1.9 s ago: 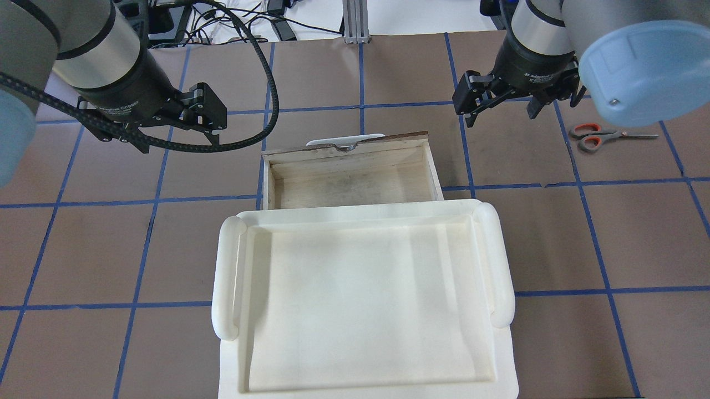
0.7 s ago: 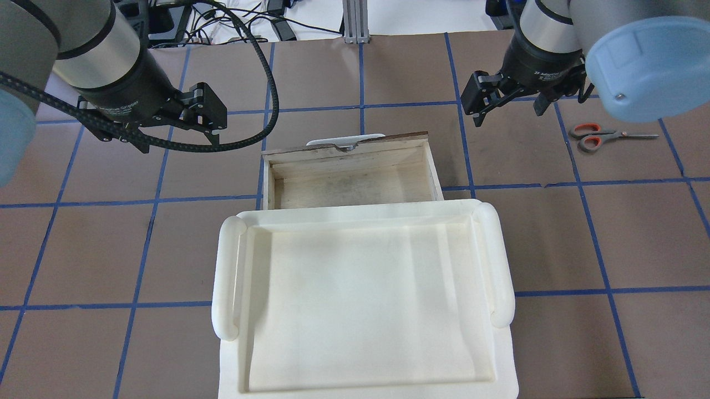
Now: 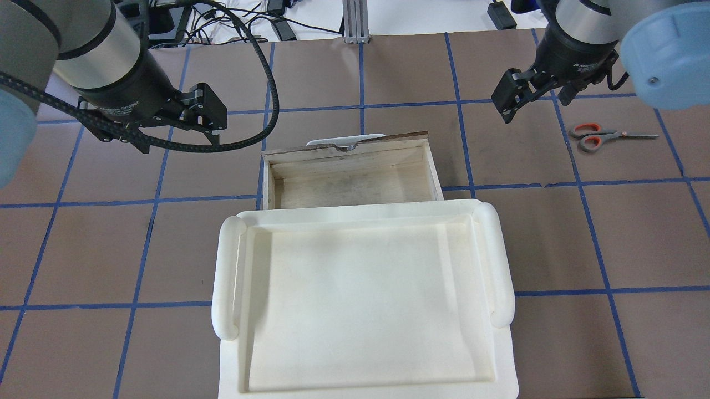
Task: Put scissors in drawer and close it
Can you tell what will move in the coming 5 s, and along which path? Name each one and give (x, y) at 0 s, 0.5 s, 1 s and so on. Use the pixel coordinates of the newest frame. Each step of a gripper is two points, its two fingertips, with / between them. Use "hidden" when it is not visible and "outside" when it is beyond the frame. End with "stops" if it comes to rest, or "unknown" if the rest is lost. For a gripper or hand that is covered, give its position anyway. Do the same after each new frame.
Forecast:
right gripper: (507, 122)/(564, 104) (548, 125)/(594, 98) (593, 129)/(623, 102) (615, 136)/(629, 103) (626, 142)/(628, 105) (628, 146)/(624, 110) (632, 146)/(627, 112) (624, 147)/(620, 115) (620, 150)/(615, 120) (617, 143)/(615, 129) (614, 135)/(613, 125)

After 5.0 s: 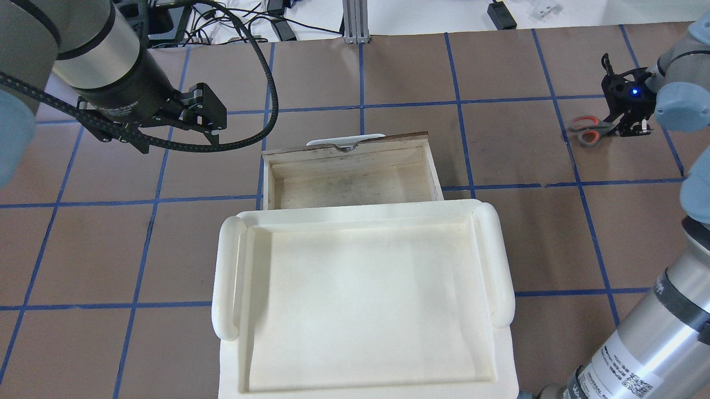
orange and grey scissors: (603, 130) (585, 108) (562, 90) (491, 99) (419, 123) (374, 148) (350, 168) (351, 181) stops
left gripper: (145, 152)/(215, 144) (145, 152)/(215, 144) (145, 152)/(215, 144) (145, 152)/(215, 144) (145, 152)/(215, 144) (145, 152)/(215, 144) (145, 152)/(215, 144) (145, 152)/(215, 144) (146, 154)/(216, 146) (149, 155)/(218, 147) (166, 149)/(232, 143)
right gripper: (614, 134)/(612, 125) (596, 113)/(595, 104) (573, 95)/(573, 85) (502, 105)/(502, 94) (430, 129)/(430, 118) (384, 154)/(383, 143) (356, 176)/(356, 164) (357, 187)/(357, 174) (359, 178)/(361, 158) (372, 150)/(386, 126) (415, 124)/(447, 99)

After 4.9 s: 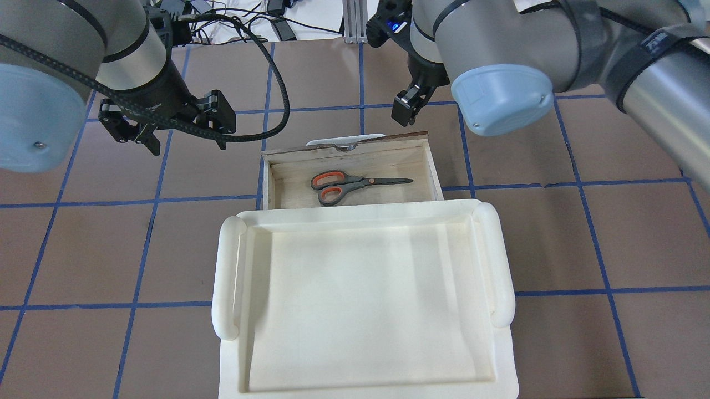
left gripper: (155, 154)/(223, 147) (209, 132)/(269, 128) (267, 116)/(320, 112) (294, 118)/(344, 116) (319, 124)/(365, 121) (328, 136)/(372, 134) (332, 144)/(376, 142) (338, 146)/(382, 144) (338, 149)/(383, 146) (335, 150)/(382, 148) (332, 150)/(380, 148)
right gripper: (401, 124)/(427, 100) (469, 125)/(521, 100) (527, 126)/(583, 110) (553, 123)/(611, 110) (576, 119)/(635, 110) (582, 116)/(642, 108) (573, 112)/(634, 107) (538, 112)/(601, 111) (521, 114)/(584, 115) (512, 118)/(577, 119) (510, 119)/(574, 120)

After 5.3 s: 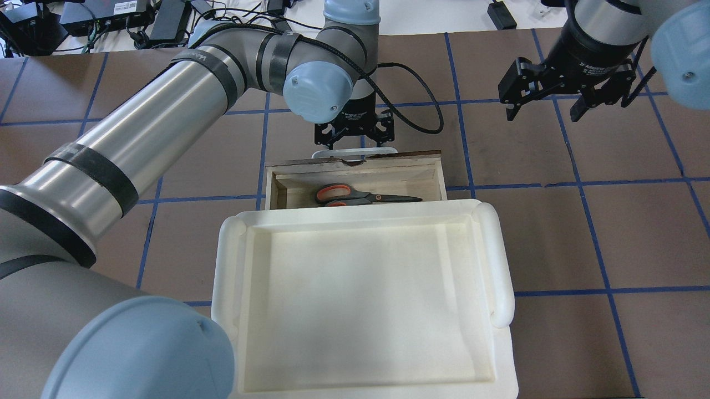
wooden drawer with white handle: (356, 194) (355, 204) (354, 214) (355, 230) hidden hidden hidden hidden hidden hidden hidden
left gripper: (331, 150)/(379, 147) (327, 158)/(375, 156) (323, 169)/(373, 166) (324, 183)/(375, 181) (321, 202)/(374, 200) (317, 206)/(371, 204) (316, 191)/(371, 188) (316, 166)/(374, 163) (304, 163)/(368, 156) (251, 169)/(319, 163) (191, 177)/(260, 172)
right gripper: (509, 120)/(574, 121) (510, 124)/(574, 125) (528, 127)/(593, 122) (534, 125)/(600, 122) (537, 126)/(605, 121) (538, 126)/(606, 121) (529, 128)/(596, 123) (512, 131)/(578, 127) (499, 136)/(565, 131) (502, 138)/(568, 132) (508, 140)/(575, 132)

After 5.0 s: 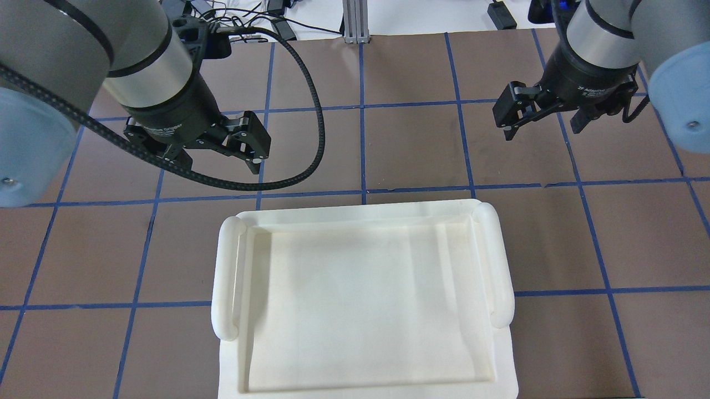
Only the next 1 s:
left gripper: (186, 177)/(256, 173) (166, 162)/(235, 156) (171, 141)/(238, 137)

